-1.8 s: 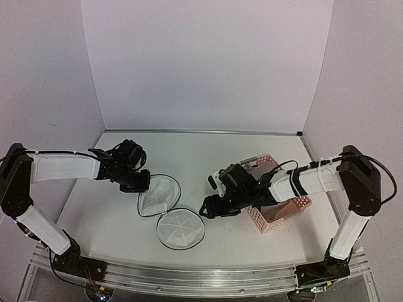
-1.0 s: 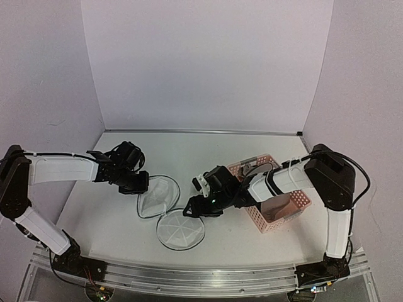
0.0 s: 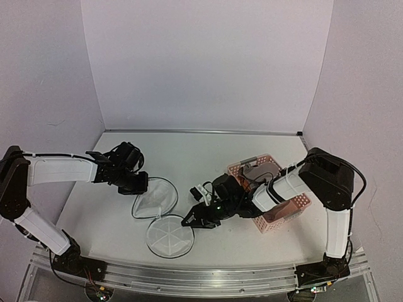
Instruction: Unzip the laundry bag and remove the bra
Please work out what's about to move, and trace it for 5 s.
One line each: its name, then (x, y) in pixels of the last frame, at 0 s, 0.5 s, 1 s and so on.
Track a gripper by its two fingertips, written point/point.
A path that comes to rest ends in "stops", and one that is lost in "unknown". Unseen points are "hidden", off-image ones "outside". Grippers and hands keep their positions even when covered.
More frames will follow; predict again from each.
white mesh laundry bag: (163, 218) (160, 218) (157, 219) (155, 219) (156, 218) (161, 214) (174, 203) (194, 193) (191, 191) (178, 221) (184, 202)
robot's left gripper: (145, 189)/(145, 189) (145, 189)/(145, 189) (146, 190)/(147, 190) (145, 190)/(146, 190) (143, 188)/(143, 188) (140, 184)/(141, 183) (133, 184)/(142, 183) (131, 169)/(142, 168) (133, 167)/(144, 167) (133, 160)/(145, 160) (148, 163)/(158, 163)
robot's right gripper: (182, 224)/(190, 226) (180, 222)/(186, 225) (176, 223)/(181, 225) (173, 225)/(177, 227) (175, 229)/(175, 229) (182, 219)/(183, 219) (194, 206)/(194, 206) (210, 189)/(210, 189) (212, 190)/(212, 190) (204, 200)/(204, 199) (196, 175)/(196, 174)

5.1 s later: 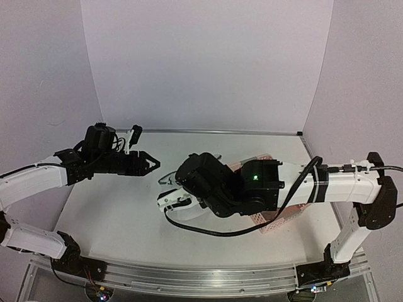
white mesh laundry bag: (188, 191) (174, 195) (172, 188) (167, 192) (160, 200) (157, 207) (157, 209) stops
robot's left gripper: (149, 165)/(159, 164) (145, 171)/(155, 170) (140, 175)/(149, 174) (134, 183)/(140, 182) (130, 186)/(132, 186) (132, 191)/(133, 191) (143, 198)/(144, 198) (144, 207)/(144, 207) (145, 210)/(145, 210) (145, 209)/(145, 209) (146, 206)/(146, 206)
robot's right gripper: (192, 171)/(192, 171) (188, 171)/(187, 170) (177, 174)/(177, 173) (171, 184)/(171, 184) (165, 199)/(165, 199) (163, 212)/(163, 211) (166, 221)/(166, 218) (171, 226)/(170, 220) (179, 221)/(180, 212) (175, 200)/(175, 200) (168, 188)/(168, 188)

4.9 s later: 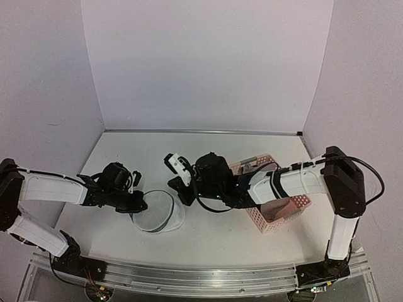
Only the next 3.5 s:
robot's left gripper: (146, 207)/(146, 207) (147, 205)/(147, 205) (150, 209)/(150, 209) (146, 195)/(154, 195) (127, 152)/(148, 149) (91, 144)/(109, 132) (90, 162)/(105, 152) (88, 171)/(100, 163)
robot's right gripper: (169, 185)/(169, 185) (169, 203)/(169, 202) (177, 211)/(177, 211) (178, 202)/(188, 196) (221, 142)/(241, 139) (281, 138)/(300, 143) (300, 158)/(318, 166) (308, 165)/(324, 173)

